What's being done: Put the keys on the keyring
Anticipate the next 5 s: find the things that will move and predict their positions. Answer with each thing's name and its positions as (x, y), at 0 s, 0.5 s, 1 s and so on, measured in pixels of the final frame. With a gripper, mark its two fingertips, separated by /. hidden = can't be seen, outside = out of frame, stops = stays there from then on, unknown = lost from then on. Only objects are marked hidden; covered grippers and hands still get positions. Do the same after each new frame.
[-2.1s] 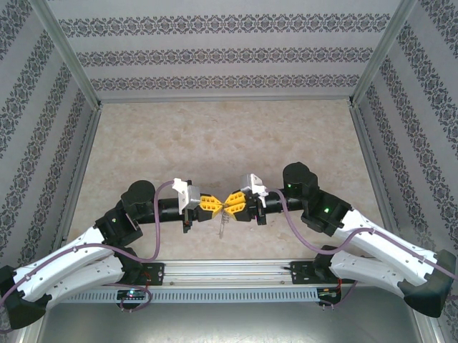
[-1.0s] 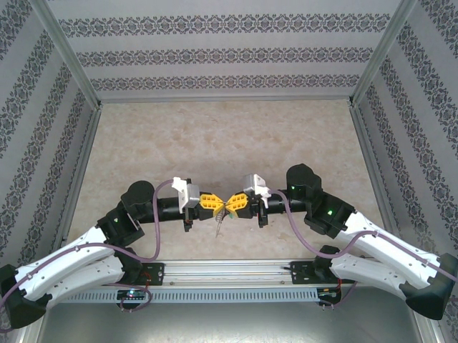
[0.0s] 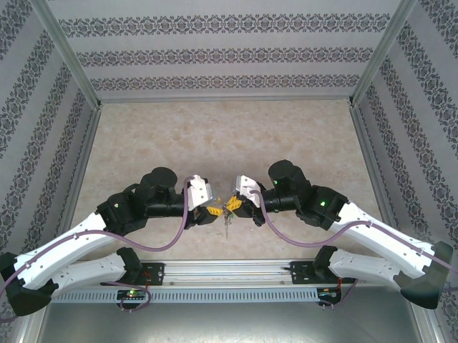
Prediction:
metal keyring holder with rings: (227, 221) (229, 221) (225, 221) (225, 223) (224, 220) (217, 224) (220, 223) (225, 222) (222, 222) (225, 216) (225, 216)
robot's left gripper: (220, 202)/(222, 212) (225, 205)/(226, 212) (224, 209)/(224, 209) (223, 208)/(223, 208) (223, 206)/(223, 206) (224, 208)/(224, 208) (223, 206)/(223, 206) (224, 207)/(224, 207) (225, 207)/(225, 207) (223, 192)/(226, 204) (220, 194)/(223, 205)
robot's right gripper: (228, 208)/(228, 207) (227, 209)/(227, 208) (227, 209)/(227, 209) (226, 209)/(226, 205) (228, 209)/(228, 206) (227, 208)/(227, 208) (231, 213)/(232, 202) (231, 211)/(232, 197) (227, 207)/(227, 207) (228, 203)/(228, 203) (226, 203)/(226, 203)

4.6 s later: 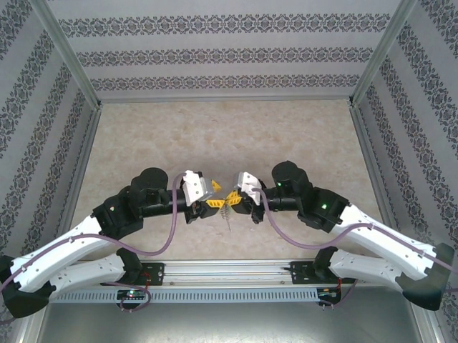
metal keyring holder with rings: (226, 215) (225, 216) (221, 218) (223, 220) stops
green-headed key: (229, 204) (227, 208) (226, 210) (227, 211) (226, 211) (225, 211) (225, 211) (224, 210) (223, 211) (222, 213) (224, 215)
robot's left gripper: (221, 190)/(225, 202) (221, 195)/(223, 205) (223, 200)/(224, 205) (224, 206)/(224, 206) stops

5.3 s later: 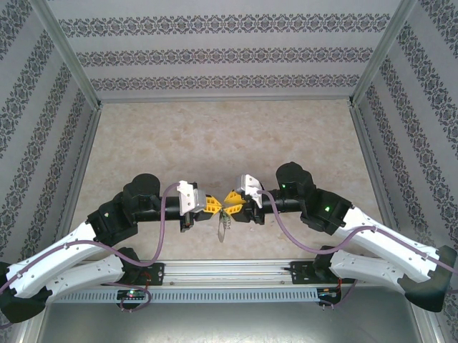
metal keyring holder with rings: (223, 224) (221, 221) (223, 220) (223, 219) (224, 220) (225, 222) (226, 223) (226, 223) (229, 223) (232, 222) (228, 221)
green-headed key: (227, 217) (227, 214) (228, 214) (228, 214) (229, 213) (229, 213) (228, 213) (228, 214) (232, 216) (236, 217) (233, 214)
robot's left gripper: (221, 207)/(221, 207) (223, 206)/(223, 207) (222, 201)/(223, 208) (223, 202)/(224, 209) (225, 204)/(226, 209) (226, 207)/(226, 207) (227, 207)/(227, 207) (231, 206)/(231, 206) stops
robot's right gripper: (224, 210)/(225, 202) (225, 209)/(225, 209) (227, 209)/(227, 208) (228, 208)/(228, 208) (227, 209)/(227, 209) (227, 210)/(228, 207) (228, 210)/(228, 206) (230, 211)/(230, 210) (230, 210)/(230, 209) (234, 212)/(236, 201) (231, 208)/(232, 206)

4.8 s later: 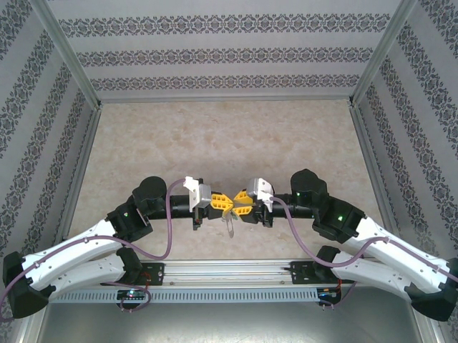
metal keyring holder with rings: (230, 222) (225, 221) (225, 216) (226, 216) (226, 218) (226, 220) (228, 220) (231, 218) (228, 217) (224, 216) (224, 214)
robot's left gripper: (233, 205)/(233, 205) (230, 200)/(230, 205) (223, 194)/(225, 203) (227, 201)/(227, 203) (226, 204)/(226, 205) (228, 204)/(228, 205) (229, 204)/(229, 204) (229, 201)/(229, 201) (229, 203)/(229, 203) (230, 202)/(230, 202) (222, 199)/(222, 201)

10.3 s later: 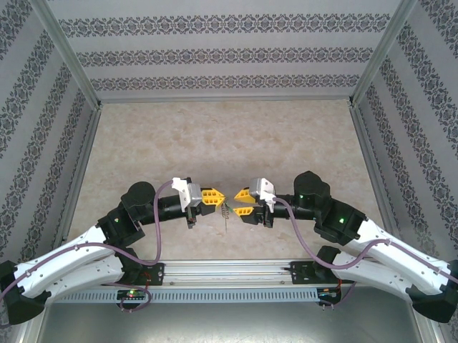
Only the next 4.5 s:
robot's left gripper: (224, 198)/(224, 198) (227, 204)/(227, 204) (228, 205)/(228, 205) (225, 196)/(226, 203) (225, 203)/(227, 212) (225, 205)/(226, 211) (227, 206)/(227, 211) stops
robot's right gripper: (233, 210)/(235, 200) (232, 208)/(233, 200) (228, 209)/(229, 205) (231, 206)/(231, 206) (229, 207)/(229, 207) (229, 210)/(229, 209) (228, 211)/(228, 211) (228, 211)/(228, 211) (229, 214)/(230, 206) (228, 211)/(228, 210)

